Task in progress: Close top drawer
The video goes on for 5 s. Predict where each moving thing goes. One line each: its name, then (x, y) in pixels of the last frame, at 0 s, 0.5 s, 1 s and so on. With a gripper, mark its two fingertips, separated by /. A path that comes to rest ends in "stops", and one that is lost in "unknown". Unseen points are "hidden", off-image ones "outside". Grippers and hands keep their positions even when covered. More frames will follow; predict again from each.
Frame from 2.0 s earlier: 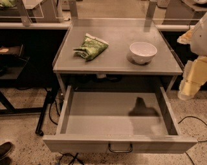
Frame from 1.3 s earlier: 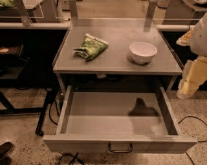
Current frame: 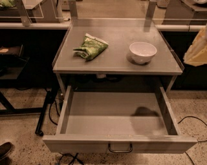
white gripper with yellow fingers: (184, 58)/(186, 62) outside outside outside outside outside (189, 142)/(190, 147) (182, 145)/(184, 150) (178, 147)/(180, 152) (174, 149)/(176, 154) (169, 142)/(170, 146)

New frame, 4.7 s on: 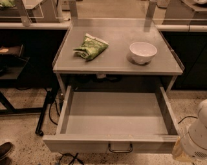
grey top drawer with metal handle: (117, 117) (117, 111) (116, 105) (116, 101) (116, 97) (115, 95) (115, 95) (115, 93) (115, 89) (115, 88) (114, 82)
white gripper with yellow fingers: (173, 150)/(174, 154) (167, 138)/(168, 142) (161, 126)/(162, 130) (157, 120)/(159, 124) (154, 114)/(155, 117) (152, 110)/(153, 113) (152, 113)/(153, 116) (151, 112)/(152, 115) (148, 103)/(149, 106) (150, 101)/(151, 105) (153, 95)/(154, 98)

